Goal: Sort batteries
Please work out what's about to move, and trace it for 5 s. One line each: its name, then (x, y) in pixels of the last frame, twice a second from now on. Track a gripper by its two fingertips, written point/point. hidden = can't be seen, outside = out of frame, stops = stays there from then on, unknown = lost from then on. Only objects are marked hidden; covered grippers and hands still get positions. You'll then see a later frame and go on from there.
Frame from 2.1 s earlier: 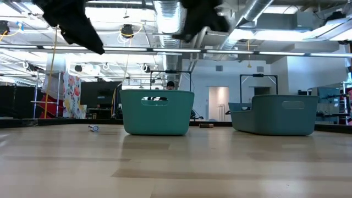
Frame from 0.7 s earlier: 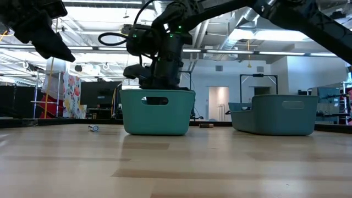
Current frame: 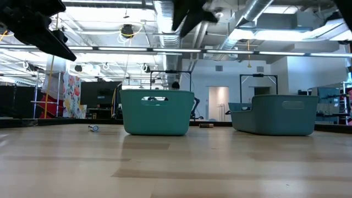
robot's left gripper: (76, 59)/(69, 55) (76, 59)/(70, 55) (80, 64)/(75, 60) (109, 55)/(111, 50) (122, 64)/(125, 62) (134, 94)/(133, 93) (138, 114)/(134, 115) (132, 120)/(127, 121) (133, 126)/(128, 127) (130, 128)/(129, 129) (134, 120)/(134, 120)
robot's right gripper: (173, 32)/(181, 38) (244, 15)/(251, 21) (319, 47)/(328, 54) (342, 64)/(347, 72) (339, 67)/(343, 75) (323, 73)/(331, 80) (306, 73)/(316, 80) (303, 74)/(313, 81) stops

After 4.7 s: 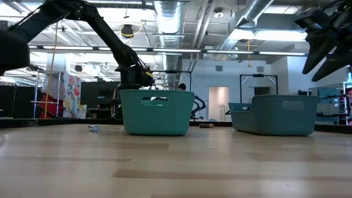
dark battery: hidden hidden (181, 75) (225, 83) (260, 89) hidden hidden hidden hidden hidden hidden
robot's left gripper: (131, 129)/(130, 129) (140, 107)/(140, 107) (184, 75)/(184, 75) (238, 62)/(239, 61) (261, 95)/(263, 94) (257, 104)/(261, 102) (255, 99)/(259, 97) (226, 64)/(229, 61) (189, 65)/(192, 62) (124, 66)/(124, 62) (92, 68)/(90, 63)
robot's right gripper: (303, 74)/(312, 81) (307, 71)/(314, 78) (340, 61)/(345, 71) outside outside outside outside outside outside outside outside

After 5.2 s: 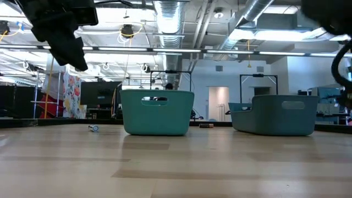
robot's left gripper: (86, 69)/(83, 63) (83, 67)/(81, 61) (87, 67)/(86, 61) (93, 62)/(92, 55) (93, 62)/(92, 55) (93, 62)/(92, 55) (93, 62)/(92, 55) (95, 62)/(94, 55) (95, 62)/(94, 55) (90, 64)/(89, 57) (90, 64)/(87, 58)
robot's right gripper: outside outside outside outside outside outside outside outside outside outside (208, 37)/(210, 39)

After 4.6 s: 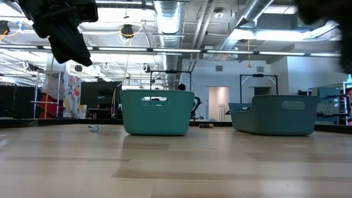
robot's left gripper: (90, 64)/(88, 57) (90, 64)/(89, 58) (97, 67)/(97, 61) (95, 71)/(97, 65) (96, 71)/(98, 65) (96, 71)/(98, 65) (93, 71)/(93, 65) (78, 80)/(76, 76) (84, 85)/(82, 81) (104, 86)/(101, 84) (99, 113)/(90, 113)
robot's right gripper: (344, 69)/(345, 71) (191, 36)/(192, 37) (157, 92)/(158, 93) (158, 113)/(159, 113) (152, 109)/(158, 111) (158, 76)/(163, 80) (199, 49)/(205, 54) (240, 56)/(250, 61) outside outside outside

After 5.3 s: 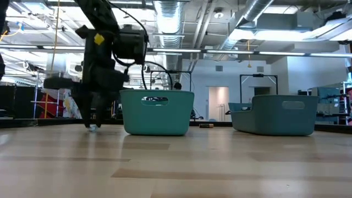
silver and blue battery: (92, 128) (95, 128) (101, 108) (118, 63) (179, 35) (245, 56) hidden hidden hidden hidden hidden
robot's left gripper: (95, 128)/(86, 128) (90, 136)/(86, 136) (101, 111)/(98, 111) (124, 63)/(123, 63) (185, 30)/(185, 29) (251, 50)/(252, 50) (272, 103)/(274, 103) (268, 104)/(274, 103) (257, 78)/(263, 75) (227, 23)/(231, 17) (201, 39)/(204, 33)
robot's right gripper: outside outside outside outside outside outside outside outside outside outside (302, 61)/(312, 81)

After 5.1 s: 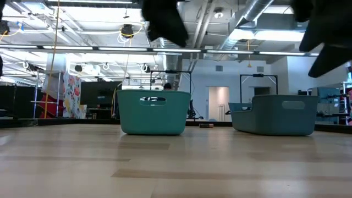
robot's left gripper: (187, 44)/(189, 38) (136, 53)/(136, 44) (125, 54)/(123, 45) (132, 51)/(133, 42) (137, 46)/(139, 36) stops
robot's right gripper: (299, 55)/(309, 78) outside outside outside outside outside outside outside outside outside outside

